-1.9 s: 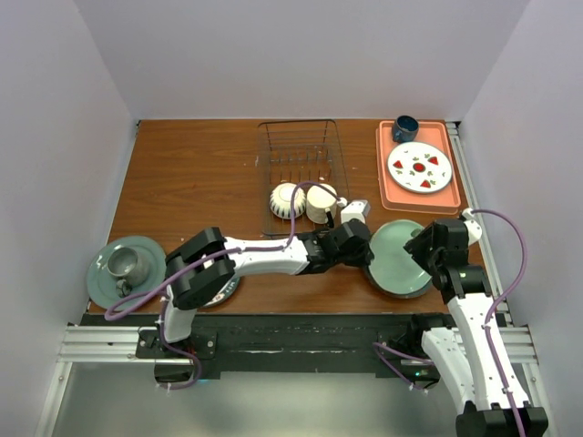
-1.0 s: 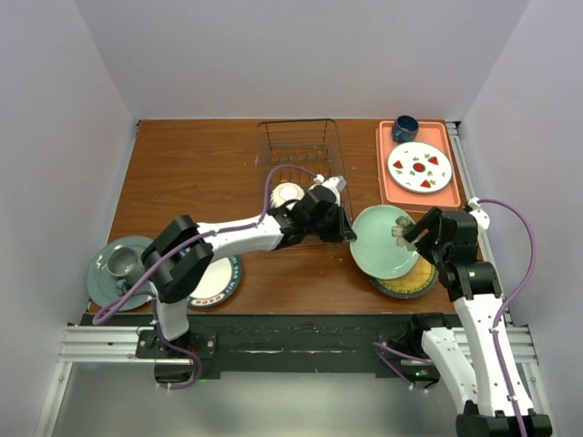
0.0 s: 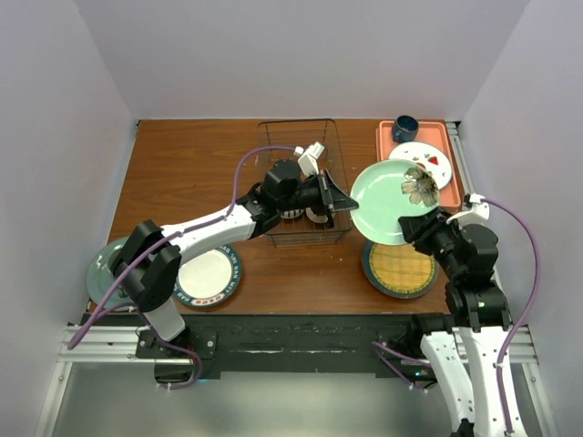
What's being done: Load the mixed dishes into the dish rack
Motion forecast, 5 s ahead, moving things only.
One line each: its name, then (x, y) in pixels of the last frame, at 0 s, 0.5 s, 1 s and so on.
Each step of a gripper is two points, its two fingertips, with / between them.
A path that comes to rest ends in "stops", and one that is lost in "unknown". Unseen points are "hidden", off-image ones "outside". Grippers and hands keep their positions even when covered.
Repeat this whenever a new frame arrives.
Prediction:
mint green flower plate: (394, 202) (389, 198) (381, 176) (362, 146) (333, 126) hidden hidden (325, 152) stops
robot's left gripper: (358, 205)/(358, 205) (353, 206)/(358, 204) (310, 188)/(332, 188) (255, 184)/(286, 184) (224, 182)/(255, 179) (215, 183)/(246, 179) (218, 186)/(248, 184) (218, 188)/(249, 185) (219, 187)/(249, 184) (233, 194)/(261, 195) (266, 205)/(289, 215)
robot's right gripper: (401, 219)/(411, 223) (403, 212)/(406, 213) (406, 194)/(409, 196) (371, 149)/(375, 150) (343, 130)/(347, 131) (338, 134)/(342, 134) (327, 146)/(330, 146) (319, 141)/(341, 140) (318, 136)/(350, 138) (361, 181)/(394, 191) (387, 228)/(415, 244)

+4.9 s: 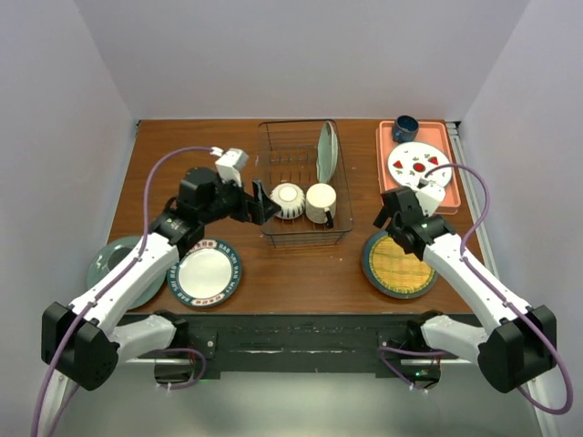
yellow woven plate: (401, 263) (401, 263) (399, 262) (398, 262) (395, 265) (396, 267) (395, 268) (393, 266) (391, 263) (391, 256) (386, 224)
robot's left gripper: (256, 200)/(280, 207) (308, 231)/(328, 243) (345, 236)/(364, 249) (363, 243)/(382, 255) (363, 246)/(383, 258) (356, 260)/(376, 272) (356, 272)/(373, 278) (362, 274)/(375, 275) (368, 270)/(370, 269) (368, 263)/(369, 263) (363, 226)/(363, 226)
robot's right gripper: (386, 221)/(415, 237) (396, 237)/(421, 257) (417, 242)/(436, 266) (411, 245)/(430, 267) (398, 240)/(416, 258) (393, 238)/(411, 255) (392, 233)/(409, 250) (388, 238)/(404, 254) (389, 238)/(404, 254) (388, 234)/(409, 256) (398, 217)/(422, 238)

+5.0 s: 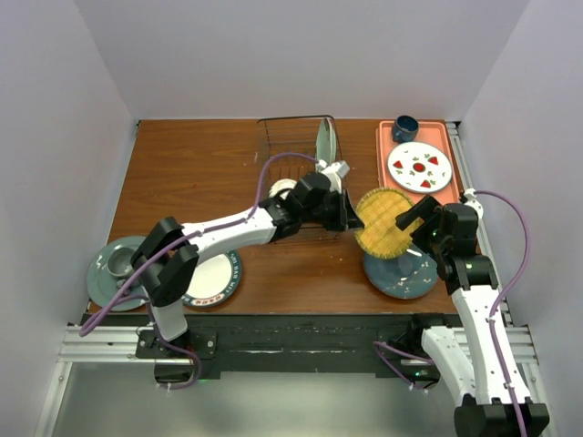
yellow woven plate: (385, 223) (380, 203) (380, 197) (382, 188) (352, 157) (311, 138) hidden hidden hidden (312, 152) (312, 152)
robot's left gripper: (363, 226)/(363, 226) (353, 203)/(353, 203) (354, 206)/(354, 206) (334, 207)/(348, 204) (255, 177)/(286, 178) (220, 193)/(251, 190) (223, 194)/(253, 192) (224, 194)/(253, 192) stops
robot's right gripper: (398, 217)/(422, 238) (393, 208)/(412, 221) (386, 200)/(395, 204) (389, 196)/(390, 197) (376, 153)/(377, 153) (316, 134)/(318, 134) (315, 132)/(317, 132) (316, 133)/(317, 133) (318, 136)/(324, 135) (312, 143)/(326, 142) (304, 126)/(335, 127)

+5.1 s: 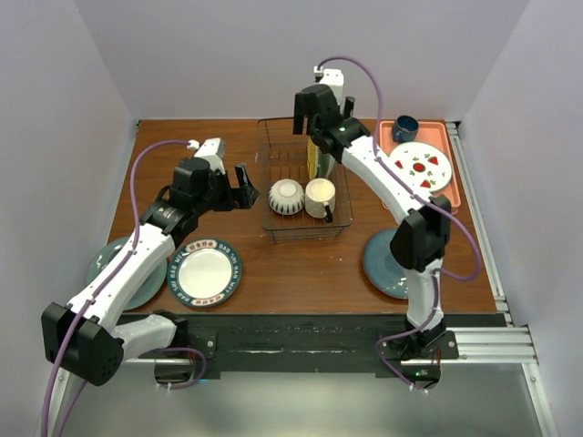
robot's left gripper: (229, 194)/(258, 193) (234, 197)/(261, 196) (251, 211)/(274, 213) (311, 255)/(332, 259) (347, 273)/(368, 270) (365, 268)/(383, 260) (372, 265)/(384, 258) (365, 280)/(381, 274) (348, 274)/(367, 269) (342, 265)/(360, 261) (346, 268)/(365, 265)
robot's right gripper: (306, 121)/(339, 124) (360, 160)/(392, 171) (382, 196)/(413, 212) (390, 213)/(420, 230) (400, 220)/(430, 238) (410, 221)/(441, 240) (421, 228)/(453, 247) stops

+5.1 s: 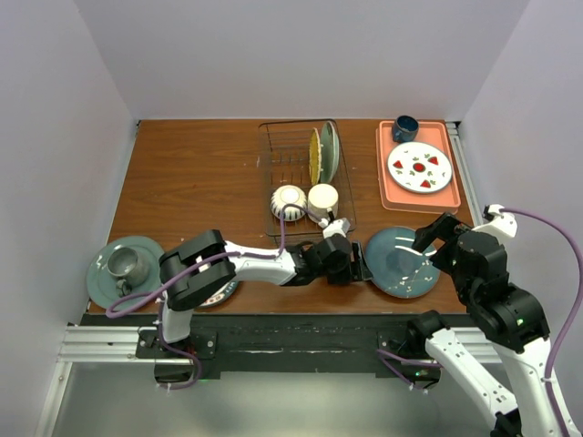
dark blue plate: (402, 262) (402, 262) (408, 260) (410, 260) (411, 259) (414, 259) (419, 260) (419, 264) (415, 267) (403, 259) (391, 251)
robot's left gripper: (352, 277)/(371, 274) (357, 278)/(374, 274) (372, 270)/(385, 264) (375, 269)/(386, 264) (374, 271)/(390, 264) (378, 268)/(389, 264) (383, 265)/(383, 265) (381, 267)/(381, 267) (380, 262)/(380, 262) (372, 249)/(372, 249) (361, 229)/(361, 229)
robot's right gripper: (419, 230)/(451, 247) (419, 230)/(451, 247) (425, 233)/(457, 251) (427, 237)/(459, 254) (427, 237)/(459, 254) (428, 236)/(461, 254) (432, 234)/(465, 252) (430, 235)/(462, 254) (426, 237)/(457, 256) (414, 237)/(444, 255) (392, 244)/(418, 263)

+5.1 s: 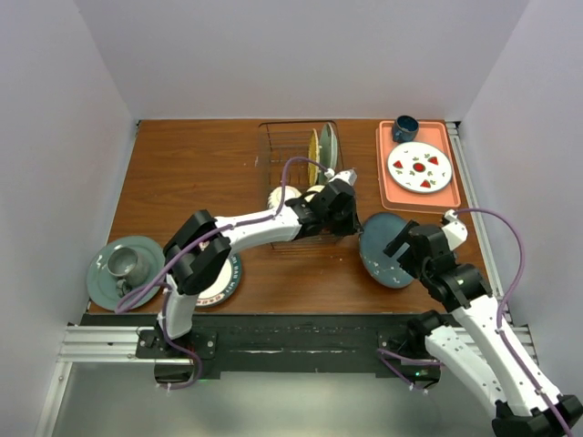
mint green flower plate: (328, 154) (328, 154) (319, 141) (310, 129) (306, 127) (304, 128) stops
yellow woven plate: (313, 157) (313, 157) (305, 144) (297, 131) (293, 128) (291, 129) stops
dark blue plate: (389, 249) (392, 252) (379, 234) (365, 217) (358, 218) (358, 222) (359, 226) (361, 230) (366, 237) (366, 242) (367, 244)
black wire dish rack: (303, 184) (303, 184) (293, 169) (281, 155) (275, 150) (272, 150) stops
striped white bowl: (286, 203) (285, 203) (276, 190) (266, 177) (256, 170) (254, 168) (252, 168) stops
cream mug with black handle: (320, 205) (320, 205) (309, 192) (295, 179) (285, 173) (282, 173) (280, 174) stops
robot's left gripper: (360, 228)/(360, 228) (365, 228)/(365, 228) (368, 222)/(368, 222) (329, 197)/(329, 197) (325, 204)/(325, 204) (324, 212)/(324, 212) (326, 219)/(326, 219) (322, 225)/(329, 225) (320, 250)/(341, 249) (335, 256)/(340, 254) (342, 256)/(342, 256)
robot's right gripper: (389, 246)/(415, 265) (390, 249)/(411, 273) (400, 254)/(420, 279) (400, 251)/(420, 276) (380, 238)/(400, 260) (370, 234)/(384, 253) (377, 245)/(381, 252) (384, 249)/(384, 250) (388, 254)/(388, 255) (385, 262)/(386, 263) (375, 269)/(383, 282)

